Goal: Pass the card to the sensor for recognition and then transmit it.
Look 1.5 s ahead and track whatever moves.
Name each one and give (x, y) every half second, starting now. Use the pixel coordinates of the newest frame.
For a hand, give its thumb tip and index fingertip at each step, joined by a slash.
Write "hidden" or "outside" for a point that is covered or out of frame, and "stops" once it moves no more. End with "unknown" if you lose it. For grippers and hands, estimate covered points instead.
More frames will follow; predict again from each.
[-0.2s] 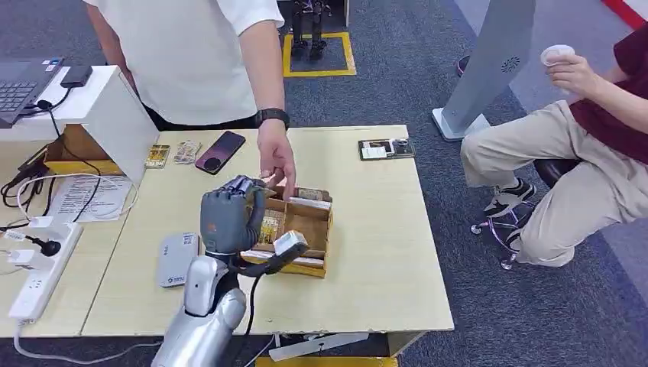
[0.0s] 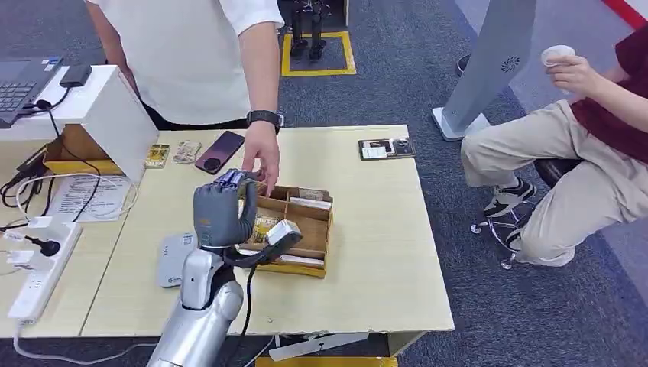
small yellow card: (253, 182) (237, 172) (200, 162) (162, 152)
white cup: (560, 65) (561, 67) (581, 78) (601, 89)
gray robot hand: (251, 182)/(253, 176) (237, 168)/(239, 161) (247, 180)/(229, 152) (256, 191)/(220, 143)
human hand with wristwatch on the left: (247, 175)/(268, 195) (251, 166)/(252, 175) (209, 153)/(212, 160) (167, 140)/(172, 144)
human hand on the right: (561, 56)/(547, 61) (562, 58)/(547, 63) (583, 68)/(567, 72) (603, 79)/(587, 80)

